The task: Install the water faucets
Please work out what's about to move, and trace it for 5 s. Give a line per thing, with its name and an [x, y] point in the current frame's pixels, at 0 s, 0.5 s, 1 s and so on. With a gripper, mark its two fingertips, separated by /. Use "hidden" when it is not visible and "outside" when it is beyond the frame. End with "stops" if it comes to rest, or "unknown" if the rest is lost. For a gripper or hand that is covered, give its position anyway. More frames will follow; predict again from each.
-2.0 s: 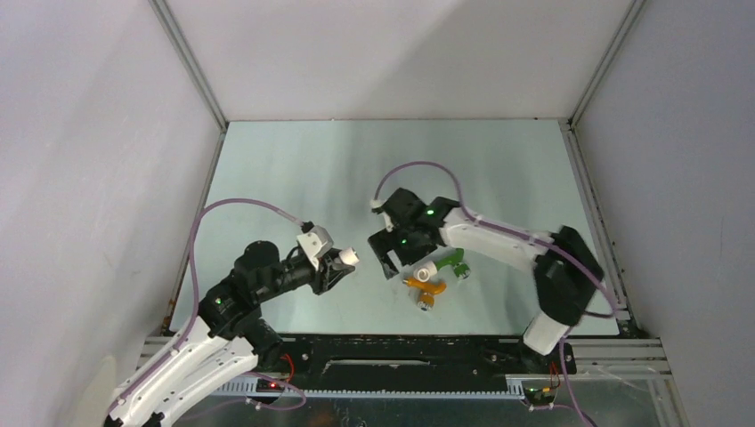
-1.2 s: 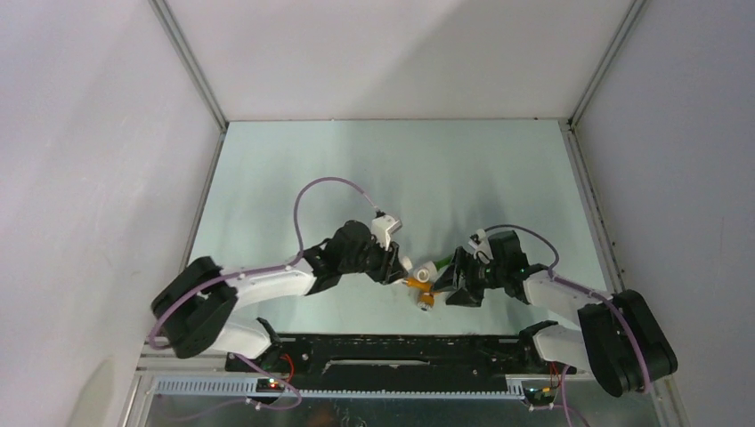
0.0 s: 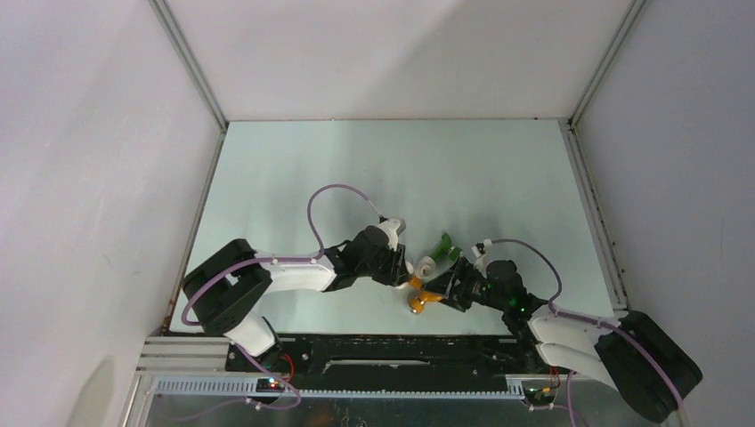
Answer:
white elbow pipe fitting: [406, 274] [405, 274] [402, 273] [402, 276] [399, 278] [392, 275] [368, 247] [363, 259] [361, 274] stops
orange faucet: [421, 295] [421, 293] [422, 287] [425, 287] [424, 288] [418, 283] [404, 246] [406, 256] [409, 270] [404, 272] [400, 274]
robot's left gripper: [400, 273]/[409, 277] [400, 273]/[409, 277] [397, 271]/[406, 274] [398, 277]/[407, 278] [396, 278]/[405, 277] [393, 277]/[402, 276] [363, 245]/[372, 248] [353, 246]/[359, 258] [365, 269]/[367, 282] stops
robot's right gripper: [422, 286]/[432, 295] [419, 290]/[424, 294] [420, 282]/[424, 285] [416, 276]/[424, 283] [414, 280]/[422, 289] [411, 276]/[414, 279] [400, 242]/[403, 241] [422, 240]/[425, 236] [406, 269]/[407, 263] [394, 274]/[396, 268] [393, 275]/[395, 268]

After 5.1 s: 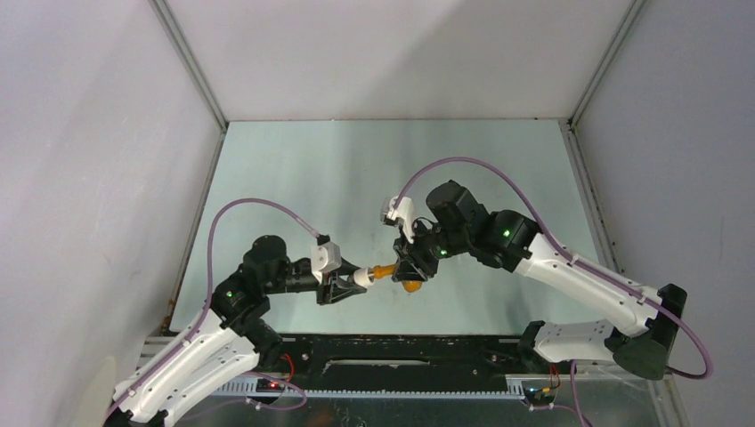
white elbow pipe fitting: [362, 277] [362, 277] [363, 277] [360, 275] [356, 272] [354, 267] [352, 261] [359, 260] [364, 264] [368, 266] [372, 269]
orange faucet: [399, 275] [399, 276] [399, 277] [396, 276] [392, 275] [390, 268] [388, 261] [393, 263] [397, 268] [399, 269] [398, 261]
robot's left gripper: [365, 274]/[367, 287] [365, 274]/[367, 287] [366, 274]/[368, 287] [365, 272]/[367, 284] [359, 269]/[361, 282] [355, 264]/[357, 278] [354, 254]/[357, 268] [363, 260]/[367, 274] [366, 257]/[369, 271] [368, 260]/[370, 274] [372, 271]/[373, 284]
robot's right gripper: [394, 275]/[395, 268] [394, 279]/[396, 272] [394, 279]/[396, 273] [392, 277]/[395, 273] [387, 275]/[389, 273] [383, 272]/[386, 271] [381, 260]/[383, 259] [389, 277]/[391, 272] [394, 274]/[396, 268] [396, 274]/[399, 268] [388, 251]/[391, 246]

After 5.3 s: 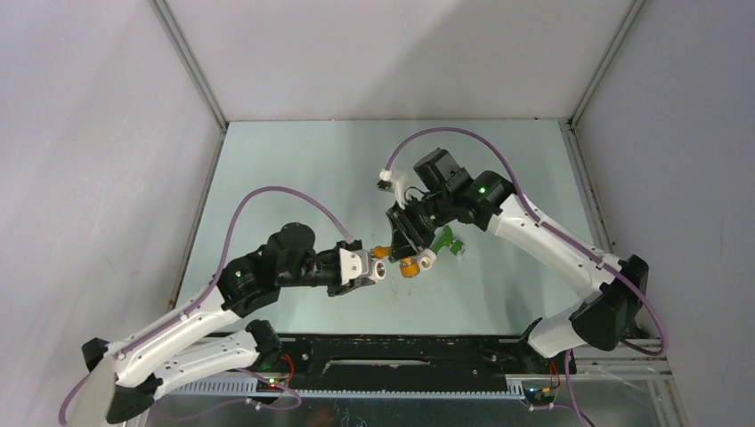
white elbow pipe fitting: [374, 270] [367, 253] [371, 248] [376, 244] [378, 250] [380, 256] [378, 257] [377, 258] [377, 261] [378, 264] [381, 272]
orange faucet: [398, 257] [408, 265] [406, 261] [404, 256] [410, 250] [414, 247] [412, 248] [410, 250] [410, 253] [410, 257] [415, 264]
robot's left gripper: [373, 265]/[375, 279] [365, 247]/[369, 260] [373, 238]/[379, 250] [374, 239]/[381, 250] [375, 242]/[382, 253] [380, 254]/[386, 266] [379, 253]/[384, 265] [378, 253]/[383, 265] [379, 257]/[384, 269] [377, 259]/[382, 272] [382, 269]/[385, 282]
robot's right gripper: [392, 256]/[395, 252] [403, 265]/[406, 259] [395, 264]/[398, 259] [391, 249]/[395, 245] [398, 244]/[401, 240] [400, 238]/[403, 233] [399, 240]/[402, 235] [400, 244]/[403, 239] [400, 249]/[403, 244] [398, 252]/[401, 247] [401, 261]/[403, 254]

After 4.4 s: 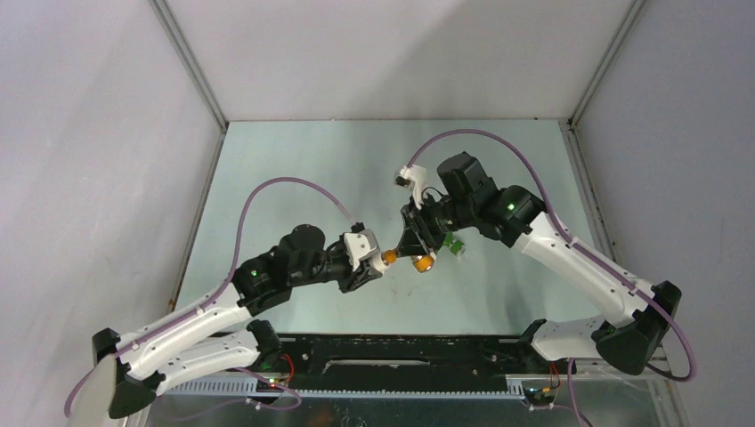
white elbow pipe fitting: [377, 263] [381, 271] [384, 277] [385, 274] [384, 273] [379, 268] [374, 262] [377, 255] [386, 255] [406, 262] [397, 256]
orange faucet: [409, 256] [414, 263] [419, 269] [420, 267] [416, 264] [410, 261] [405, 258] [408, 249] [410, 243] [415, 246] [421, 250]
robot's left gripper: [377, 260]/[382, 272] [380, 267]/[384, 280] [389, 273]/[390, 287] [390, 270]/[392, 284] [386, 269]/[389, 282] [380, 263]/[384, 275] [371, 254]/[376, 266] [373, 240]/[378, 252] [385, 254]/[389, 267] [405, 260]/[407, 273] [419, 257]/[422, 270]
robot's right gripper: [397, 251]/[400, 246] [399, 258]/[401, 252] [407, 267]/[408, 259] [408, 265]/[410, 257] [401, 260]/[404, 253] [397, 256]/[401, 250] [391, 252]/[396, 249] [391, 252]/[396, 251] [399, 241]/[404, 240] stops

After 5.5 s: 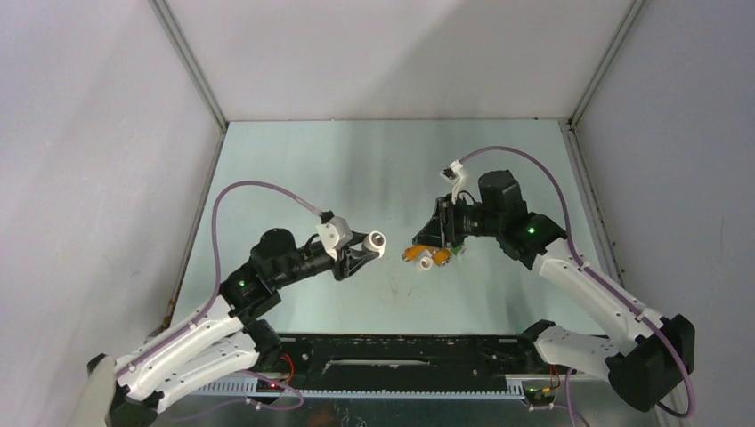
white elbow pipe fitting: [373, 243] [374, 261] [378, 274] [380, 275] [381, 276] [381, 274] [380, 271] [383, 271] [389, 272] [389, 264] [381, 254]
orange faucet: [427, 252] [420, 259] [409, 264] [408, 265] [407, 266] [406, 264] [405, 261] [408, 260] [415, 258] [418, 250] [415, 241]
robot's left gripper: [372, 239]/[379, 251] [375, 265]/[379, 277] [378, 269]/[382, 280] [379, 270]/[382, 281] [380, 271]/[383, 283] [381, 270]/[384, 282] [376, 265]/[380, 275] [373, 261]/[377, 269] [362, 229]/[378, 256] [352, 217]/[373, 241] [367, 231]/[375, 252]
robot's right gripper: [414, 239]/[418, 237] [410, 244]/[412, 239] [392, 254]/[394, 248] [389, 254]/[392, 248] [389, 262]/[391, 254] [390, 261]/[393, 253] [388, 251]/[393, 245] [391, 242]/[396, 239] [403, 245]/[408, 243] [408, 236]/[412, 233] [402, 222]/[405, 219]

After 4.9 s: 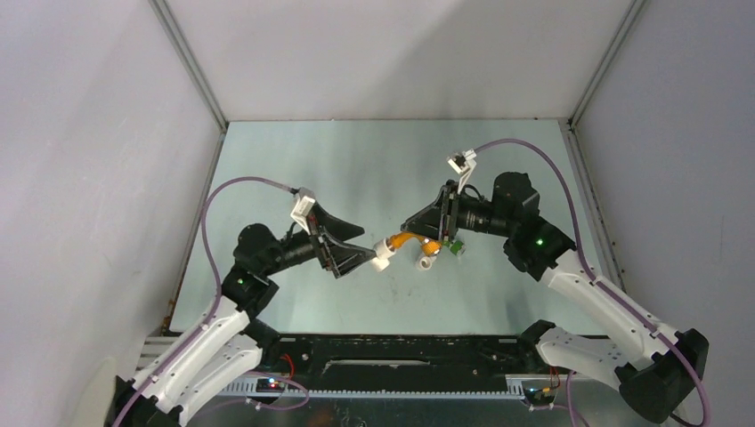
white elbow pipe fitting: [382, 255] [380, 257] [388, 274] [394, 250] [393, 202] [393, 202] [406, 212] hidden hidden hidden [436, 201]
orange faucet: [415, 242] [414, 238] [413, 237] [425, 242] [446, 249] [466, 251] [467, 251] [467, 248] [466, 244] [469, 233] [472, 225]
robot's left gripper: [364, 229]/[375, 249] [374, 234]/[377, 255] [384, 247]/[384, 252] [380, 242]/[386, 253] [361, 230]/[386, 239] [376, 191]/[401, 193] [399, 207]/[423, 207] [382, 204]/[404, 203] [416, 223]/[434, 221] [399, 183]/[419, 183] [423, 196]/[439, 192]
robot's right gripper: [403, 224]/[405, 221] [401, 217]/[403, 215] [401, 216]/[403, 214] [406, 223]/[409, 221] [439, 234]/[444, 233] [458, 235]/[462, 235] [460, 235]/[465, 235] [455, 232]/[459, 232] [458, 228]/[462, 229] [459, 220]/[463, 221] [467, 212]/[470, 215]

